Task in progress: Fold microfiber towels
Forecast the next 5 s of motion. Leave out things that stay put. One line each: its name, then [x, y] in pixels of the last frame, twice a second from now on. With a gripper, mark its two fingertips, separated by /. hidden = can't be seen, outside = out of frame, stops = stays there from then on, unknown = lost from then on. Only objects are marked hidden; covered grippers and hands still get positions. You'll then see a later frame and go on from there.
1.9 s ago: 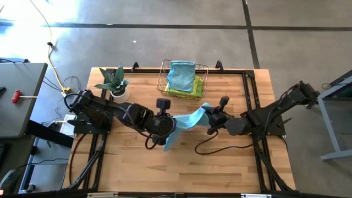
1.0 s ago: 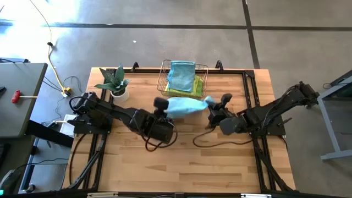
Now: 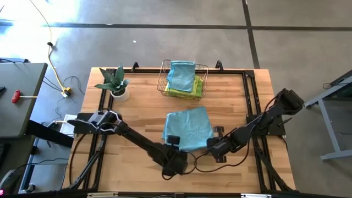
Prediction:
light blue microfiber towel: [188, 129] [197, 133] [206, 135] [206, 135] [206, 135] [206, 135] [203, 134] [200, 133] [200, 133] [200, 133] [197, 136]
robot's left gripper: [176, 152]/[175, 155] [177, 146]/[177, 151] [181, 139]/[181, 142] [180, 141]/[180, 142] [171, 137]/[171, 138] [182, 141]/[182, 141] [169, 132]/[169, 132] [171, 111]/[171, 111] [175, 140]/[175, 140] [179, 150]/[179, 150] [170, 152]/[170, 152]
robot's right gripper: [212, 146]/[212, 146] [222, 141]/[222, 141] [231, 145]/[231, 145] [231, 146]/[231, 146] [231, 145]/[231, 145] [230, 146]/[230, 146] [230, 146]/[230, 146] [229, 145]/[229, 145] stops

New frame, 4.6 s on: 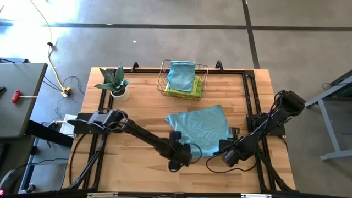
light blue microfiber towel: [200, 133] [196, 136] [194, 139] stops
robot's left gripper: [178, 149]/[178, 150] [168, 155]/[168, 155] [171, 153]/[171, 153] [168, 146]/[168, 146] [168, 149]/[168, 149] [162, 162]/[162, 162] [151, 158]/[151, 158] [182, 174]/[182, 175] [176, 166]/[176, 170] [176, 165]/[176, 172] [175, 170]/[174, 176]
robot's right gripper: [228, 144]/[228, 144] [227, 145]/[227, 145] [226, 144]/[226, 144] [229, 148]/[229, 146] [240, 145]/[240, 141] [239, 142]/[239, 138] [231, 136]/[230, 133] [225, 138]/[223, 134] [227, 151]/[226, 148] [231, 157]/[230, 153] [228, 156]/[227, 152]

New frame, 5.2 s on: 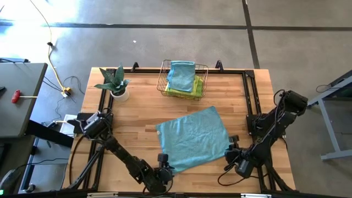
robot's left gripper: [175, 169]/[174, 175] [172, 169]/[173, 172] [172, 170]/[172, 170] [172, 170]/[172, 170] [172, 170]/[172, 170] [173, 171]/[173, 171] [173, 178]/[173, 178] [165, 162]/[165, 162] [165, 149]/[165, 149] [163, 143]/[163, 143] [163, 140]/[163, 141]
robot's right gripper: [227, 154]/[226, 151] [226, 153]/[225, 150] [228, 157]/[228, 154] [230, 163]/[229, 160] [235, 165]/[233, 157] [234, 161]/[233, 158] [233, 159]/[233, 159] [226, 138]/[226, 138] [221, 123]/[221, 123] [213, 118]/[213, 118] [215, 118]/[215, 118]

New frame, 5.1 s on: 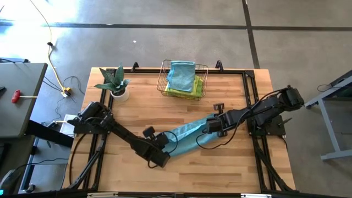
light blue microfiber towel: [190, 136] [190, 135] [190, 135] [190, 134] [190, 134] [191, 134] [192, 136] [193, 139] [193, 139] [196, 140] [201, 141]
robot's left gripper: [163, 140]/[163, 140] [163, 139]/[163, 140] [162, 137]/[163, 139] [160, 133]/[164, 138] [166, 144]/[168, 150] [168, 145]/[171, 151] [184, 162]/[187, 168] [173, 167]/[171, 174] [167, 156]/[167, 162] [163, 157]/[164, 163] [163, 159]/[165, 165]
robot's right gripper: [215, 118]/[215, 118] [217, 116]/[217, 116] [217, 116]/[216, 112] [220, 113]/[220, 107] [211, 128]/[213, 122] [215, 135]/[218, 130] [215, 120]/[218, 114] [200, 148]/[200, 141] [182, 156]/[183, 149] [181, 160]/[182, 153] [203, 166]/[202, 159]

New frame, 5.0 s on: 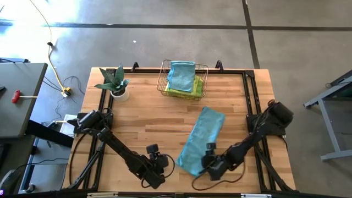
light blue microfiber towel: [201, 141] [201, 141] [201, 141] [201, 141] [201, 140] [202, 139] [203, 136] [205, 130] [207, 124] [209, 123] [210, 122]
robot's left gripper: [163, 159]/[165, 165] [175, 162]/[175, 169] [178, 163]/[178, 170] [178, 167]/[179, 174] [177, 172]/[177, 179] [181, 172]/[180, 179] [192, 158]/[192, 165] [190, 153]/[190, 160] [189, 149]/[190, 155] stops
robot's right gripper: [203, 166]/[202, 159] [202, 181]/[200, 174] [199, 184]/[196, 177] [197, 181]/[195, 174] [196, 174]/[195, 172] [196, 171]/[196, 171] [194, 162]/[194, 161] [205, 129]/[205, 129] [215, 108]/[215, 108] [221, 110]/[222, 109] [212, 117]/[215, 113]

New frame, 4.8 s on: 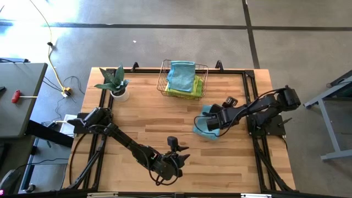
light blue microfiber towel: [210, 122] [210, 122] [206, 133] [206, 133] [207, 133] [200, 133] [198, 132] [198, 132] stops
robot's left gripper: [189, 148]/[190, 154] [188, 151]/[189, 157] [187, 154]/[188, 160] [194, 144]/[196, 151] [200, 137]/[202, 143] [189, 138]/[190, 143] [186, 136]/[187, 142] stops
robot's right gripper: [221, 109]/[224, 105] [205, 128]/[208, 123] [200, 147]/[202, 142] [214, 127]/[216, 122] [215, 117]/[217, 113] [212, 118]/[214, 115] [203, 119]/[206, 114] [201, 131]/[203, 126] [202, 128]/[204, 123] [202, 121]/[204, 115] [203, 134]/[204, 129]

